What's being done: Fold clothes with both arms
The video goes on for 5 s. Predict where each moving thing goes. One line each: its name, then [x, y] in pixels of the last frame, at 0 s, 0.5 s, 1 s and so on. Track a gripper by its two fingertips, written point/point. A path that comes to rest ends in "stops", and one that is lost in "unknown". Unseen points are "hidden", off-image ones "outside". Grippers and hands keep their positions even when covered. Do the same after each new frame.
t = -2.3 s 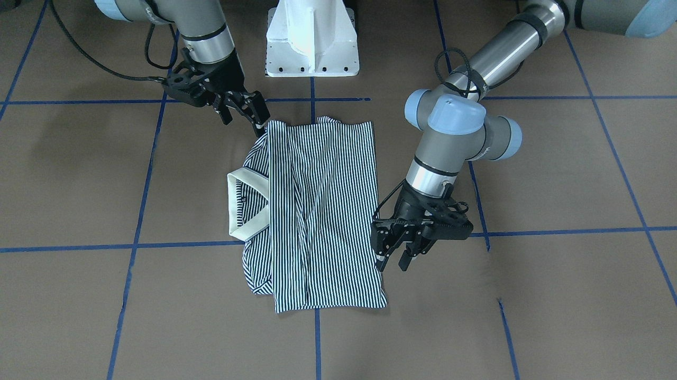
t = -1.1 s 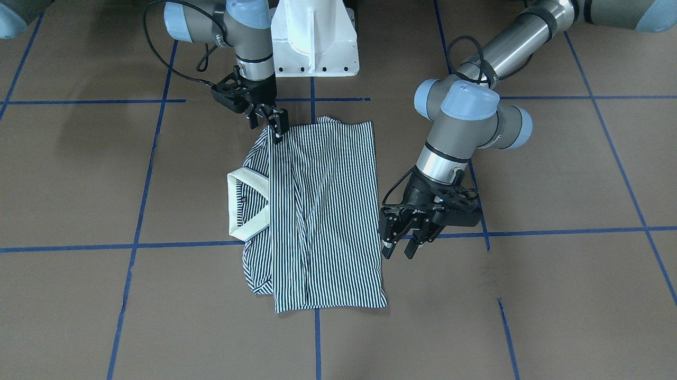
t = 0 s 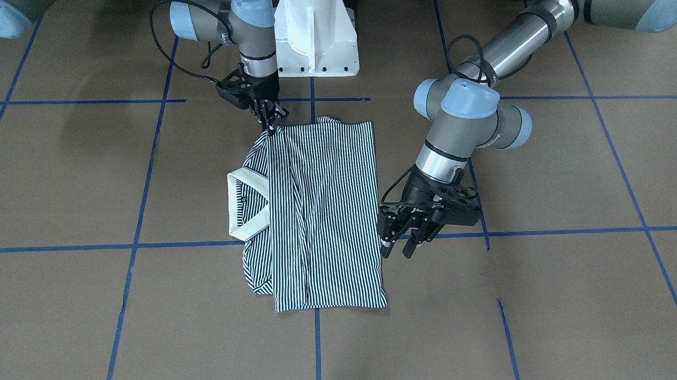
striped shirt with white collar: [314, 214] [314, 214] [314, 214] [314, 214] [314, 214] [314, 213] [313, 212] [309, 198] [304, 178] [301, 208] [301, 219]
robot's left gripper: [404, 258]/[382, 257] [399, 252]/[379, 252] [381, 163]/[364, 163] [383, 133]/[367, 135] [378, 128]/[363, 130] [371, 126]/[363, 126] [360, 122]/[360, 122] [359, 95]/[358, 95] [357, 96]/[356, 96] [367, 174]/[367, 174] [371, 238]/[371, 238]
robot's right gripper: [273, 134]/[267, 130] [273, 130]/[272, 130] [273, 124]/[272, 123] [272, 123]/[271, 122] [272, 123]/[271, 122] [272, 122]/[271, 122] [271, 122]/[270, 122] [262, 96]/[261, 95] [251, 111]/[250, 110] [250, 189]/[249, 188] [254, 253]/[253, 253]

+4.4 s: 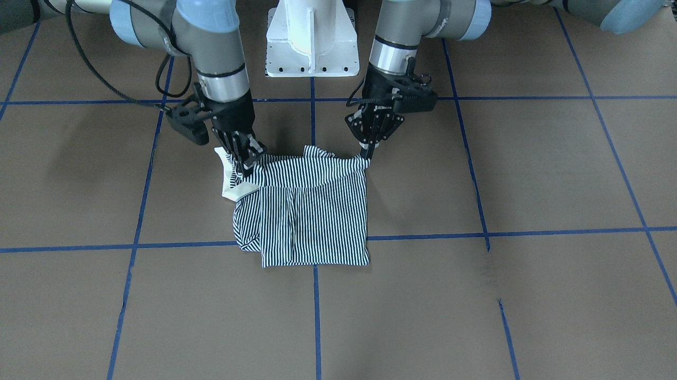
striped shirt with white collar: [301, 206] [301, 217] [300, 227] [299, 235] stops
robot's left gripper: [365, 161]/[364, 161] [369, 224]/[369, 224] [393, 279]/[376, 281] [421, 260]/[386, 259] [532, 255]/[494, 246] outside outside outside outside outside outside
robot's right gripper: [248, 175]/[247, 175] [255, 242]/[254, 241] [255, 288]/[238, 280] [240, 304]/[201, 287] [107, 304]/[65, 292] outside outside outside outside outside outside

